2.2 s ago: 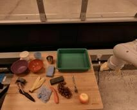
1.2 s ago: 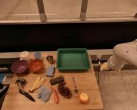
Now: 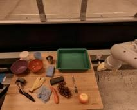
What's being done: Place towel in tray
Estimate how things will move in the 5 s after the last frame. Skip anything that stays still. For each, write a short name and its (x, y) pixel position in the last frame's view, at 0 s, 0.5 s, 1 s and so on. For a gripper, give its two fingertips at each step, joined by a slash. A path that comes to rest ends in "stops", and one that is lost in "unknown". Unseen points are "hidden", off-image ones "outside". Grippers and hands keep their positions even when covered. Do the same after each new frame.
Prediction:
robot's right gripper: (99, 70)/(112, 73) (84, 71)/(97, 71) (66, 75)/(78, 71) (65, 75)/(77, 71) (62, 77)/(74, 72) (46, 85)/(57, 75) (39, 91)/(49, 80) (38, 93)/(47, 82) (36, 95)/(44, 84) (34, 98)/(43, 87) (36, 98)/(42, 90)

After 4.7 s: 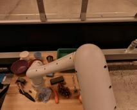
blue crumpled towel: (45, 94) (44, 97) (44, 96) (46, 87) (49, 78) (51, 71) (54, 65) (60, 54) (63, 50) (68, 53) (70, 56)
robot's right gripper: (35, 99)/(43, 88) (37, 97)/(41, 92) (39, 95)/(39, 94) (40, 89)/(41, 88) (46, 70)/(47, 69) (48, 66)/(49, 66) (49, 64)/(50, 63) (56, 52)/(56, 51) (61, 46)/(62, 46) (62, 47)/(63, 46) (69, 53)/(70, 53)

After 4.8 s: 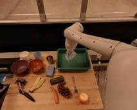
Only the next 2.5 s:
blue crumpled towel: (71, 55) (69, 58) (68, 61) (67, 63) (66, 64) (66, 64)
robot's right gripper: (68, 50)/(68, 50) (70, 57)/(71, 57) (66, 59)/(68, 59) (62, 61)/(70, 58) stops

